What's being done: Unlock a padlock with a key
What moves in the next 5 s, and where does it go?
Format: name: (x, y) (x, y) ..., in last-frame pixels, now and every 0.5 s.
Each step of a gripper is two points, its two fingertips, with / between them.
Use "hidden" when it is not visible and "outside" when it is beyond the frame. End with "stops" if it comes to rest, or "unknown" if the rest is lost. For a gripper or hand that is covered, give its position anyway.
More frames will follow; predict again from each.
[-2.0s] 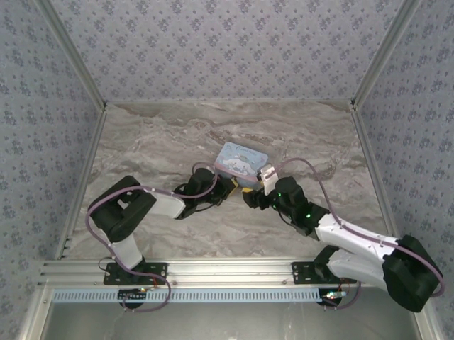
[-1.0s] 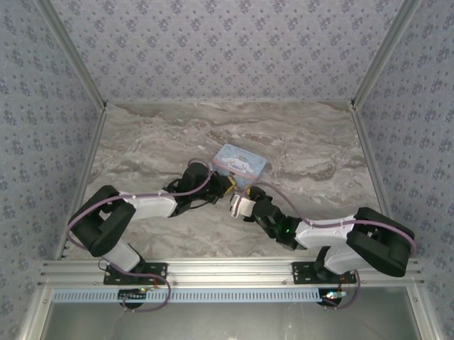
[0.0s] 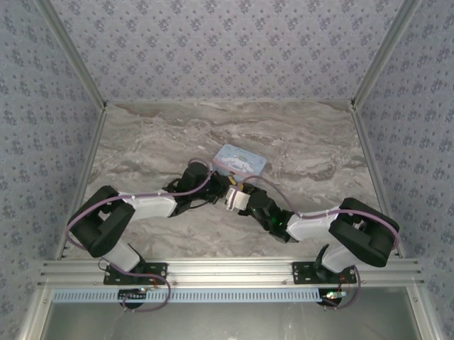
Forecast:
small blue padlock: (233, 182) (233, 182) (233, 180) (231, 176) (232, 177) (237, 180) (242, 182) (244, 184) (245, 184) (248, 184) (250, 184)
small silver key: (236, 187) (236, 186) (236, 186) hidden hidden hidden hidden hidden (248, 190) (251, 189) (254, 190)
robot's left gripper: (234, 184)/(234, 183) (234, 184)/(234, 183) (234, 182)/(234, 182) (235, 181)/(235, 180) (235, 180)/(235, 180) (229, 181)/(233, 175) (199, 176)/(208, 163) (210, 158)/(223, 149) (218, 161)/(230, 154) (216, 167)/(225, 161) (216, 179)/(225, 172)
robot's right gripper: (236, 189)/(239, 184) (236, 188)/(238, 185) (237, 185)/(237, 185) (237, 184)/(238, 184) (238, 184)/(238, 183) (244, 188)/(245, 187) (246, 190)/(246, 189) (246, 190)/(246, 190) (246, 190)/(247, 190) (249, 190)/(249, 189) (254, 193)/(254, 193)

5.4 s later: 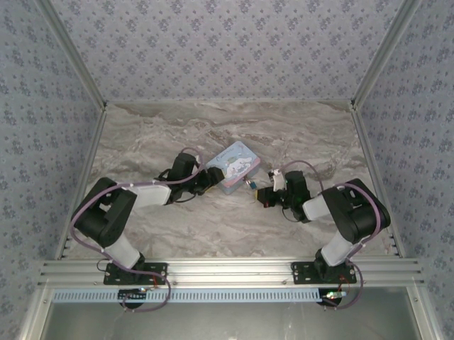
small blue padlock: (253, 185) (251, 184) (249, 186) hidden hidden hidden hidden (240, 195) (240, 195) (238, 194) (236, 193)
small silver key: (256, 191) (255, 189) (250, 193) (247, 195) (244, 197) (244, 197) (244, 198) (239, 200) (238, 200) (233, 199) (231, 197)
robot's right gripper: (256, 192)/(256, 191) (258, 187)/(262, 187) (260, 184)/(271, 183) (250, 184)/(262, 179) (237, 187)/(247, 182) (233, 189)/(243, 185) (234, 186)/(241, 183) (237, 186)/(241, 185) stops

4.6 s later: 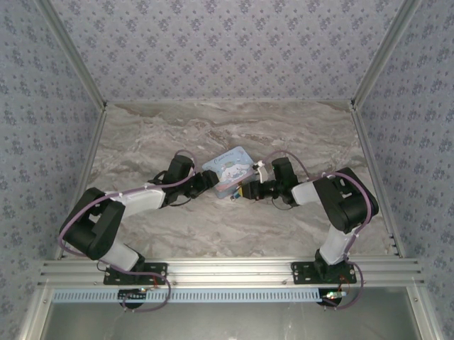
small blue padlock: (237, 194) (236, 192) (237, 191) (237, 191) (237, 192) (236, 193) (236, 194) (235, 193) (237, 192) (240, 191) (245, 188)
small silver key: (232, 198) (231, 197) (232, 196) (233, 196) (232, 196) (231, 197) (232, 199) (230, 199) (233, 197) (236, 196) (241, 194)
robot's right gripper: (238, 190)/(241, 189) (238, 188)/(241, 188) (241, 187)/(242, 186) (240, 187)/(246, 185) (237, 186)/(242, 185) (237, 186)/(240, 185) (238, 186)/(239, 186) (239, 186)/(239, 186) (241, 186)/(241, 186) (243, 184)/(244, 184) (250, 179)/(250, 179)

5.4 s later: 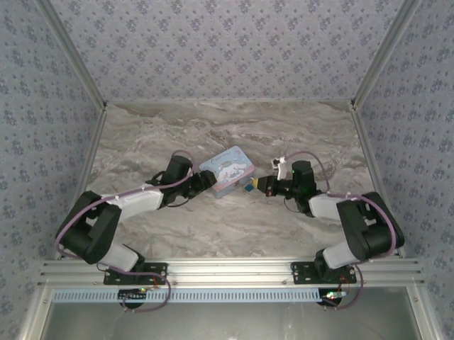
small blue padlock: (249, 186) (253, 204) stops
small silver key: (245, 192) (259, 207) stops
robot's left gripper: (203, 187)/(215, 179) (202, 179)/(214, 172) (190, 174)/(205, 166) (147, 166)/(168, 156) (128, 171)/(153, 162) (128, 174)/(154, 168) (129, 173)/(155, 168) (129, 174)/(155, 168) (127, 173)/(154, 169) (134, 165)/(159, 165) (135, 166)/(159, 167)
robot's right gripper: (254, 180)/(254, 180) (263, 194)/(263, 194) (267, 202)/(267, 202) (282, 176)/(288, 176) (311, 169)/(332, 178) (323, 174)/(345, 184) (313, 171)/(338, 177) (299, 168)/(323, 167) (305, 158)/(329, 159) stops

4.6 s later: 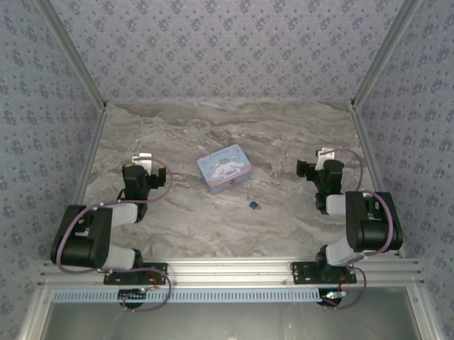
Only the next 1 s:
robot's left gripper: (135, 164)/(160, 165) (131, 159)/(155, 158) (128, 159)/(152, 157)

